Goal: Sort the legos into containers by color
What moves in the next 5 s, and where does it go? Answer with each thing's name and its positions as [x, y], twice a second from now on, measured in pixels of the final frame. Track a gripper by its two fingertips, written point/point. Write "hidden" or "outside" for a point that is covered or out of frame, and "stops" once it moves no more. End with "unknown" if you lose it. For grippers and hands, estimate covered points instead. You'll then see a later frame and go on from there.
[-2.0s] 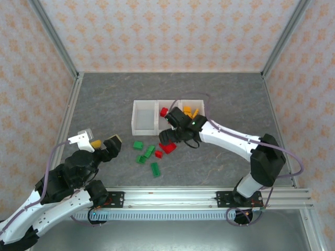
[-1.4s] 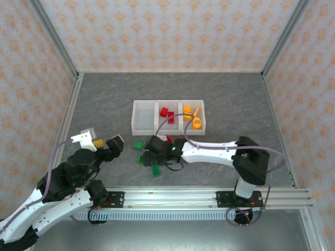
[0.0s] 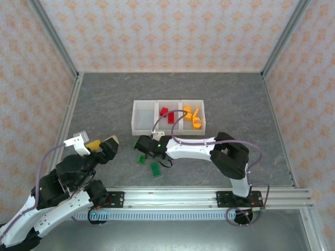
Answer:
robot's left gripper: [100, 140]/[115, 137] [99, 140]/[115, 137] [100, 140]/[115, 137] [100, 140]/[116, 137] [100, 140]/[116, 136] [103, 140]/[119, 136] [110, 141]/[129, 138] [126, 145]/[145, 143] [114, 137]/[132, 134] [106, 134]/[125, 134] [107, 134]/[126, 134]
robot's right gripper: [151, 152]/[163, 152] [155, 152]/[163, 151] [158, 152]/[164, 151] [154, 133]/[160, 132] [171, 106]/[176, 106] [163, 117]/[168, 116] [159, 120]/[172, 118] [166, 116]/[182, 113] [168, 151]/[185, 144] [163, 154]/[178, 144] [162, 153]/[175, 143]

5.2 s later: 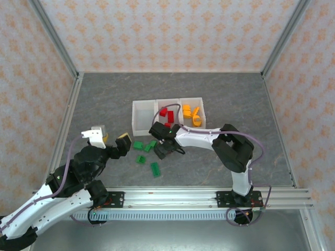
robot's right gripper: [162, 153]/[173, 144] [164, 151]/[173, 144] [163, 118]/[173, 113] [156, 108]/[165, 105] [155, 108]/[168, 104] [155, 107]/[172, 103] [170, 131]/[188, 133] [162, 136]/[179, 140] [159, 138]/[174, 141] [162, 139]/[173, 141] [168, 141]/[173, 141]

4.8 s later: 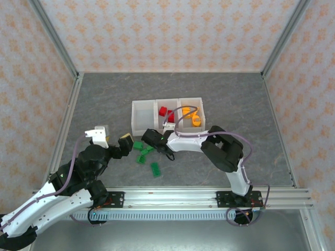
robot's left gripper: [109, 134]/[129, 134] [110, 134]/[130, 134] [111, 134]/[130, 135] [111, 134]/[131, 135] [111, 135]/[131, 135] [113, 135]/[133, 135] [134, 144]/[153, 144] [146, 159]/[164, 157] [149, 167]/[162, 165] [151, 169]/[159, 167] [153, 154]/[158, 154]
robot's right gripper: [165, 140]/[173, 141] [171, 140]/[176, 140] [162, 123]/[168, 123] [163, 105]/[168, 105] [157, 109]/[166, 108] [155, 104]/[172, 102] [183, 105]/[203, 103] [191, 115]/[210, 113] [191, 114]/[211, 112] [191, 114]/[212, 112] [196, 110]/[217, 110]

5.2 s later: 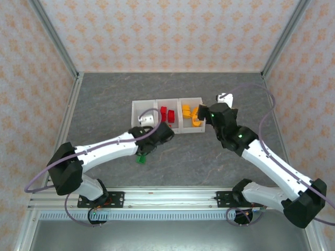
robot's left gripper: [148, 135]/[153, 134] [137, 114]/[142, 114] [140, 116]/[147, 116] [137, 113]/[151, 112] [126, 124]/[145, 123] [129, 143]/[147, 143] [133, 145]/[144, 145] [133, 145]/[141, 145] [133, 128]/[140, 127] [143, 110]/[150, 109] [138, 109]/[146, 108]
robot's right gripper: [204, 106]/[226, 108] [208, 114]/[229, 116] [208, 114]/[229, 116] [207, 114]/[229, 116] [205, 115]/[227, 116] stops

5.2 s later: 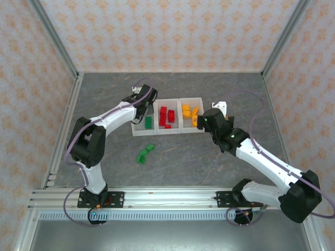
robot's left gripper: [136, 109]/[147, 107] [128, 109]/[147, 105] [142, 129]/[160, 131] [145, 138]/[160, 145] [144, 143]/[156, 148] [147, 147]/[154, 150] [144, 142]/[149, 143] [136, 116]/[141, 116] [137, 115]/[143, 116] [133, 114]/[145, 115] [128, 120]/[145, 119]

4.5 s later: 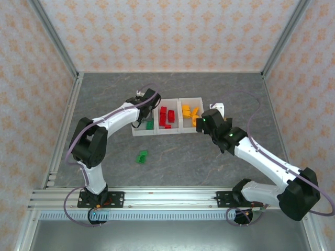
small green brick: [143, 153] hidden hidden hidden hidden hidden hidden hidden [148, 115] stops
robot's left gripper: [133, 114]/[145, 115] [128, 119]/[145, 119] [125, 148]/[143, 147] [133, 153]/[147, 150] [137, 153]/[148, 152] [142, 151]/[148, 151] [142, 142]/[148, 141] [145, 117]/[151, 116] [143, 108]/[150, 107] [142, 104]/[155, 102] [130, 129]/[148, 126]
robot's right gripper: [202, 121]/[223, 120] [200, 122]/[221, 122] [200, 124]/[219, 123] [199, 124]/[219, 123] [199, 124]/[219, 123] [199, 124]/[219, 123] [199, 125]/[219, 123] [199, 124]/[219, 123] [198, 125]/[218, 123] [198, 125]/[218, 123] [195, 124]/[214, 123]

